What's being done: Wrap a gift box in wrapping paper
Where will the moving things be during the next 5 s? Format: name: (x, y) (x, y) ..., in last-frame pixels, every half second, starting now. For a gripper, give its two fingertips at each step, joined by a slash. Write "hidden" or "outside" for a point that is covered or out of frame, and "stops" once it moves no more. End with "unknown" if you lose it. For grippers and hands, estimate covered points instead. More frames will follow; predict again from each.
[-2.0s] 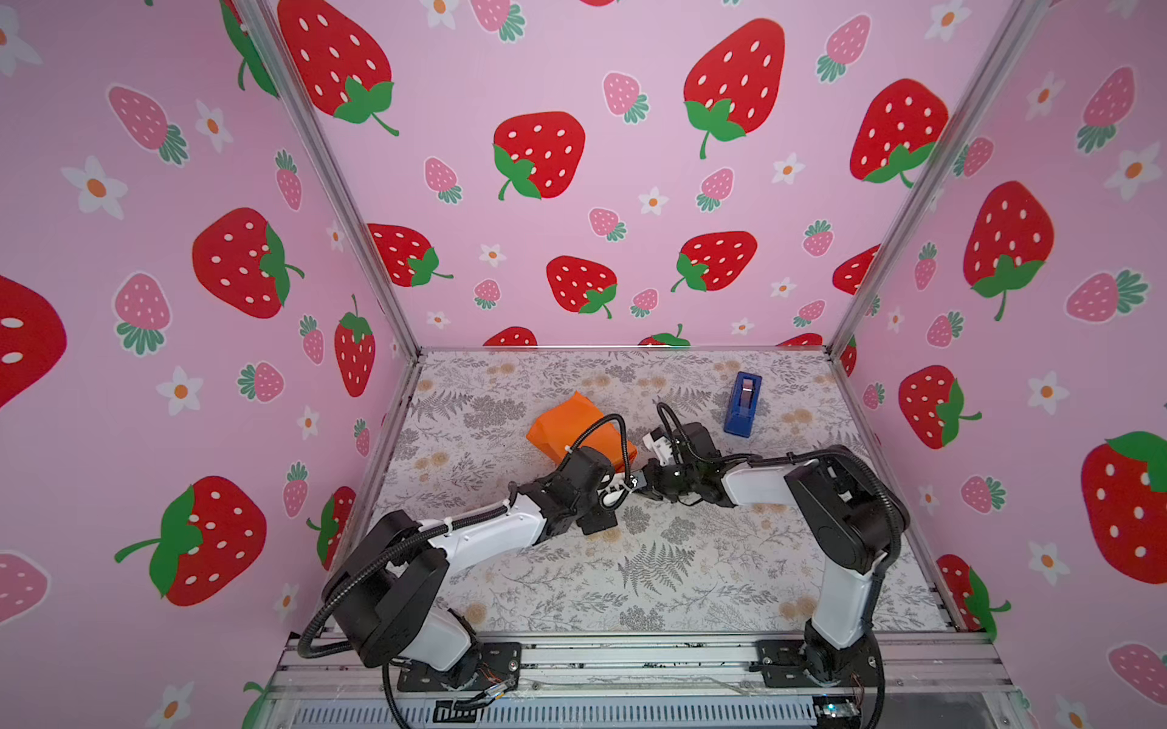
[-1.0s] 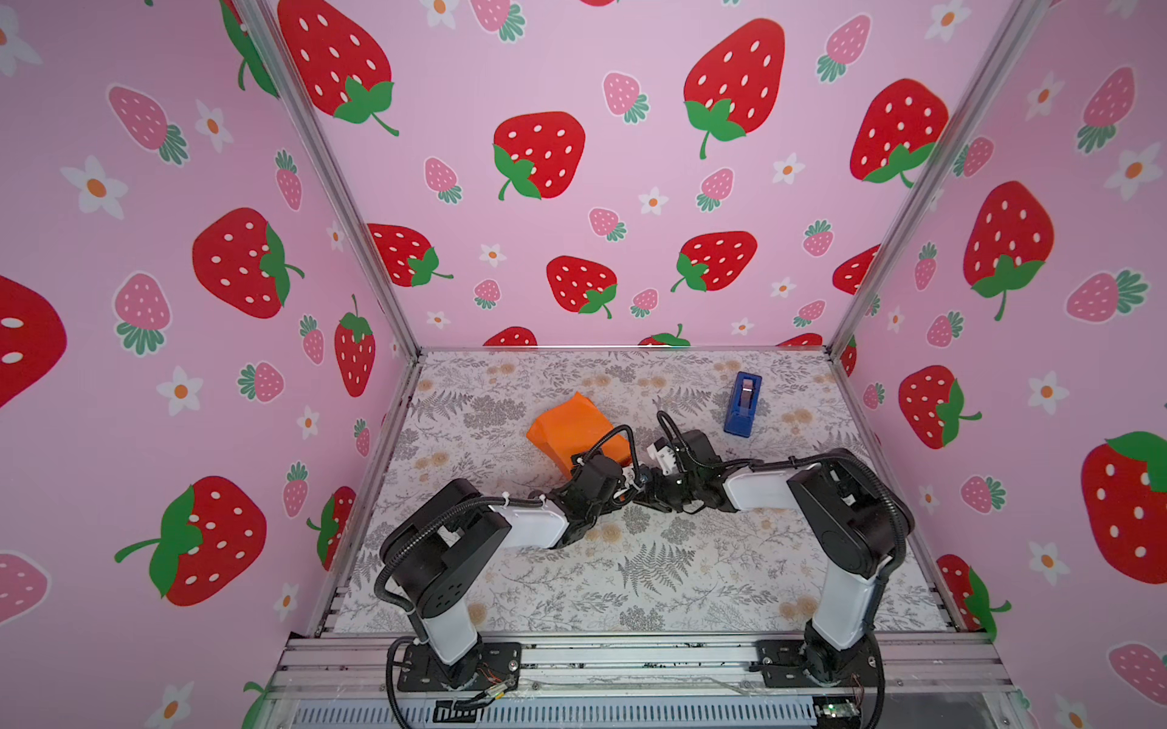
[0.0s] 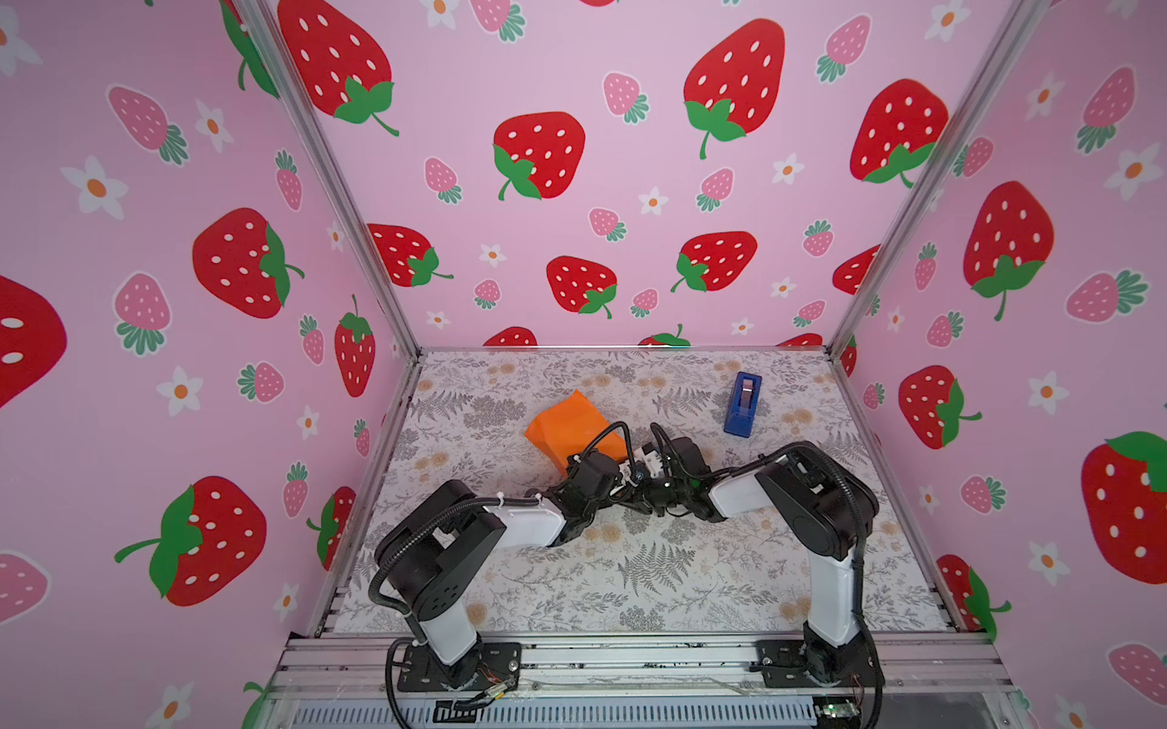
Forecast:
robot's left gripper: (593, 451)/(604, 481) (591, 453)/(603, 495) (588, 463)/(598, 503) (585, 461)/(595, 500) (581, 459)/(592, 497) (574, 448)/(592, 488) (575, 455)/(596, 496) (580, 461)/(593, 503) (576, 451)/(589, 490) stops

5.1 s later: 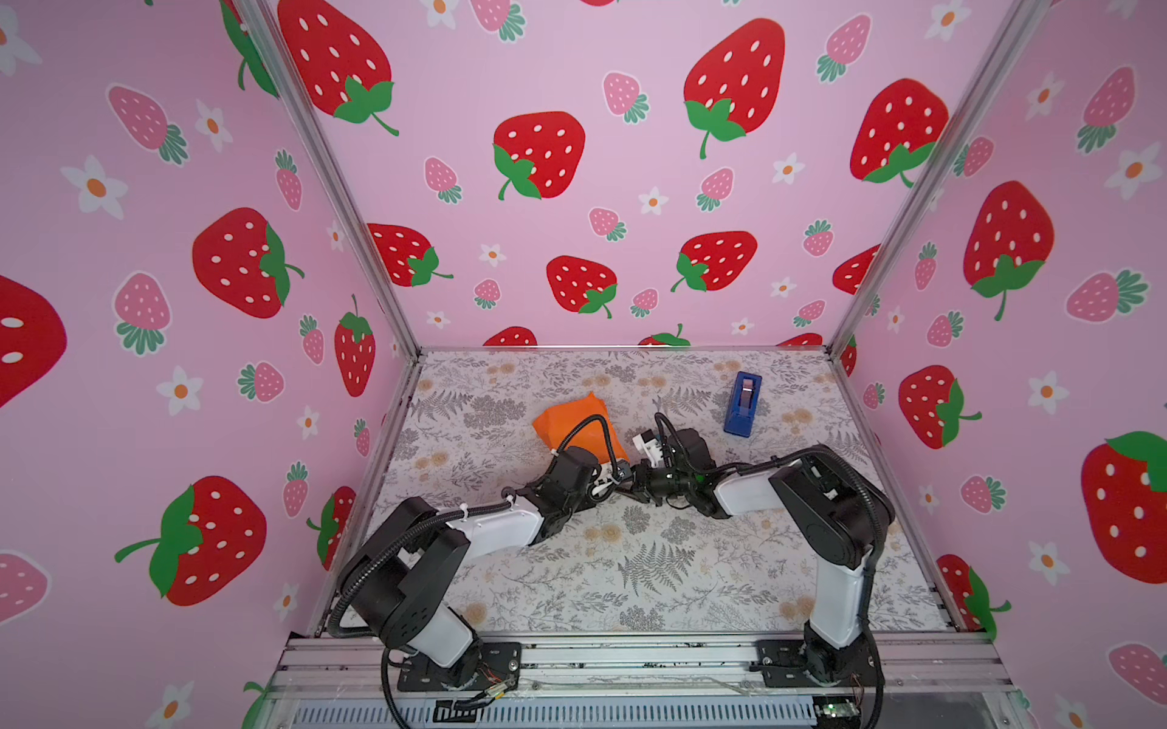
robot's right gripper: (609, 484)/(610, 485) (675, 435)/(676, 436) (746, 395)/(751, 401) (743, 400)/(747, 408) (742, 403)/(747, 412) (739, 404)/(739, 404) (743, 404)/(743, 404) (736, 432)/(736, 432) (748, 448)/(748, 448) (711, 449)/(711, 449) (656, 478)/(656, 478)

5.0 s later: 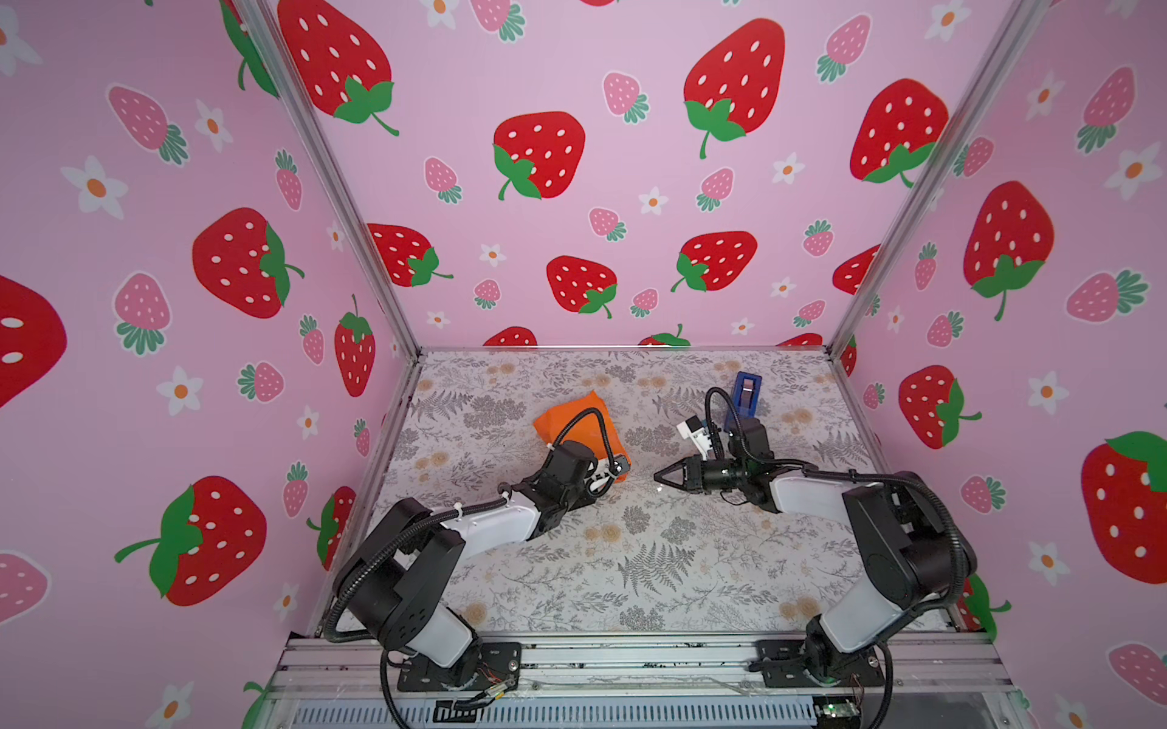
robot's left gripper: (581, 458)/(590, 479) (582, 458)/(590, 478) (582, 458)/(591, 478) (583, 458)/(591, 478) (583, 458)/(591, 478) (585, 458)/(593, 477) (587, 459)/(595, 476) (586, 460)/(594, 479) (583, 468)/(589, 490) (584, 429)/(594, 445) (596, 459)/(600, 468)
robot's right gripper: (656, 478)/(656, 478) (617, 469)/(617, 469) (594, 477)/(594, 477) (593, 477)/(593, 477) (592, 474)/(594, 476) (592, 469)/(599, 480) (599, 477)/(607, 489) stops

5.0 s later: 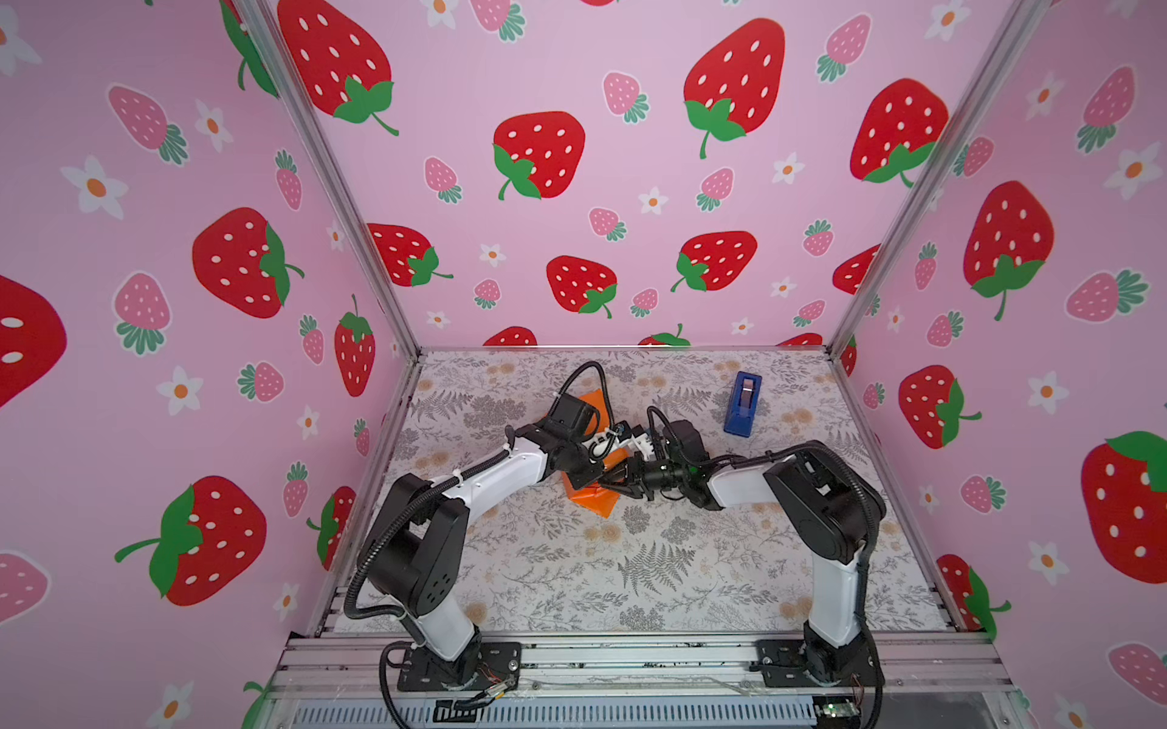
robot's right gripper: (598, 481)/(601, 485) (599, 483)/(602, 487) (604, 491)/(607, 495) (608, 494)/(609, 495) (605, 487)/(607, 490) (606, 480)/(607, 482) (609, 475)/(614, 482) (632, 482)/(642, 494) (611, 498)/(623, 511) stops

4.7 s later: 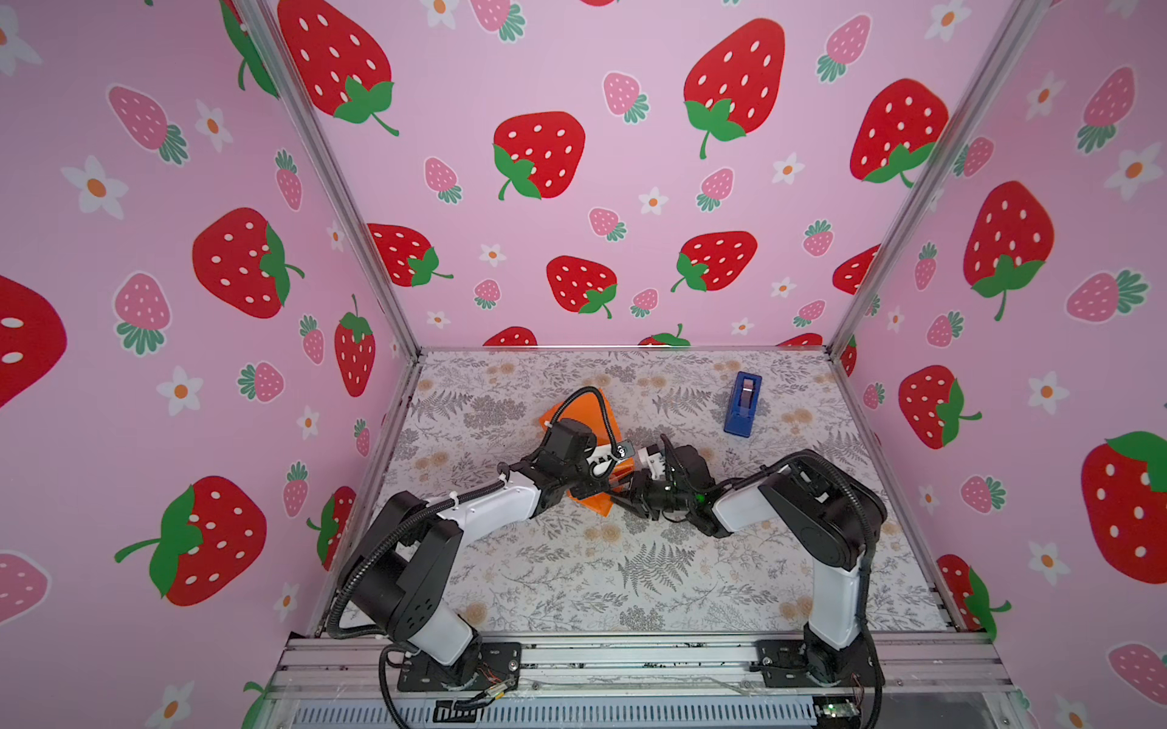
robot's left gripper: (593, 442)/(605, 474) (593, 443)/(604, 474) (592, 443)/(604, 474) (591, 446)/(602, 479) (562, 452)/(572, 482) (560, 454)/(568, 488) (561, 451)/(566, 473) stops
robot's right gripper: (605, 490)/(610, 499) (607, 507)/(616, 516) (598, 507)/(607, 513) (609, 486)/(615, 491) (605, 477)/(610, 481) (617, 479)/(622, 483) (615, 478)/(622, 478) (601, 486)/(608, 480) (591, 485)/(596, 479) (603, 482)/(607, 477) (605, 480)/(608, 476)

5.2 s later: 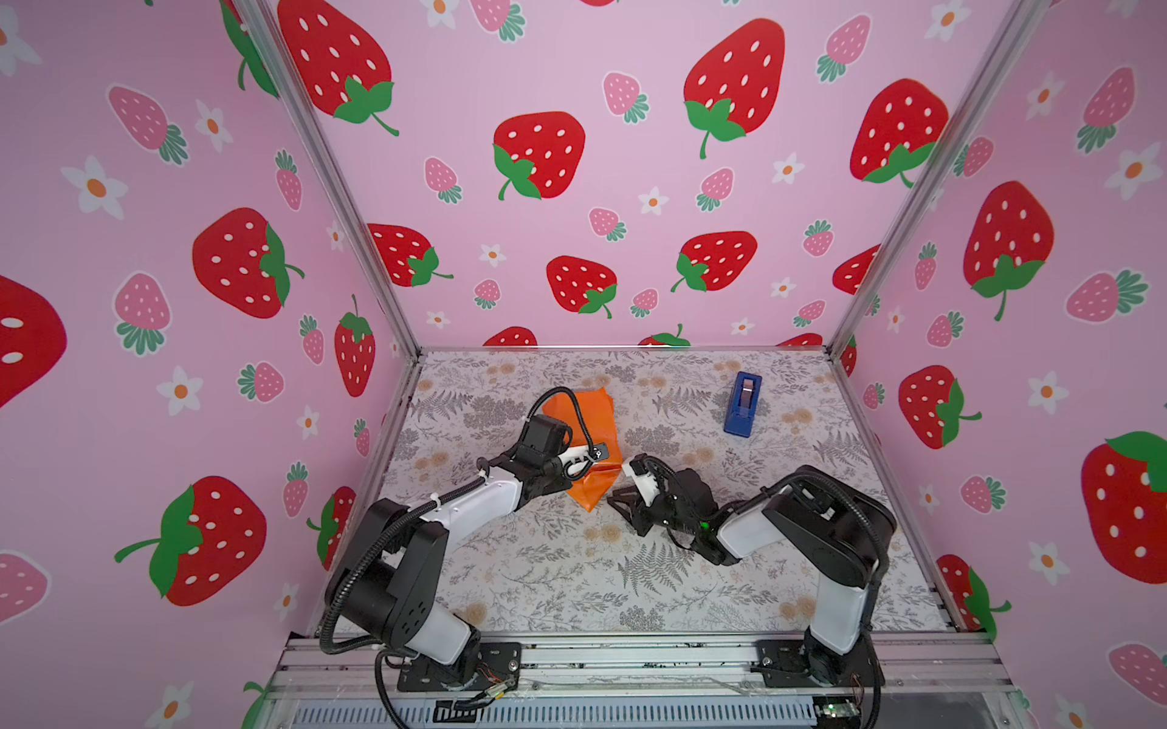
robot's left gripper: (563, 452)/(567, 467) (564, 452)/(568, 466) (565, 452)/(569, 465) (567, 452)/(573, 474) (571, 456)/(580, 499) (581, 452)/(588, 494) (583, 456)/(589, 499) (586, 449)/(595, 489) (579, 448)/(589, 483) stops
robot's right gripper: (608, 500)/(613, 495) (592, 512)/(603, 497) (586, 505)/(598, 496) (603, 497)/(603, 497) (605, 488)/(605, 488) (605, 488)/(605, 488) (603, 486)/(603, 486) (613, 482)/(613, 482) (609, 481)/(609, 481) (624, 469)/(629, 470) (606, 485)/(607, 485)

